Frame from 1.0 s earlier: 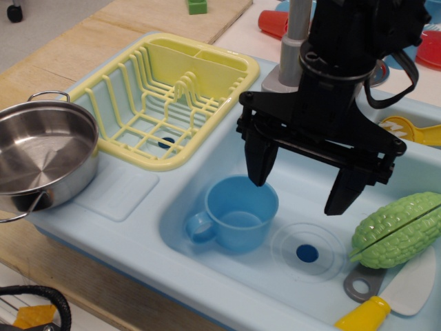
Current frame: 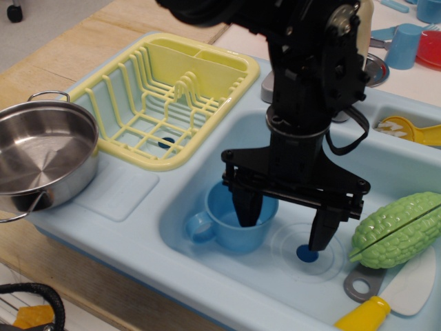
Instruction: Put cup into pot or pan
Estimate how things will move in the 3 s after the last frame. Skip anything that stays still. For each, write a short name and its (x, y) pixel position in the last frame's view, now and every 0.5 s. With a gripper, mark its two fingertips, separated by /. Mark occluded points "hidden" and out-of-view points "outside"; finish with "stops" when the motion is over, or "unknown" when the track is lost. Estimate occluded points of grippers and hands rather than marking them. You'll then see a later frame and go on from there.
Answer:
blue plastic cup with handle: (237, 214) (243, 215) (243, 206) (175, 111) (84, 69) (48, 105) (25, 138)
black robot gripper: (247, 225)/(316, 250) (262, 227)/(299, 250) (274, 229)/(287, 237) (213, 140)/(229, 148) (123, 90)/(142, 97) (69, 108)/(91, 114) (25, 121)/(70, 125)

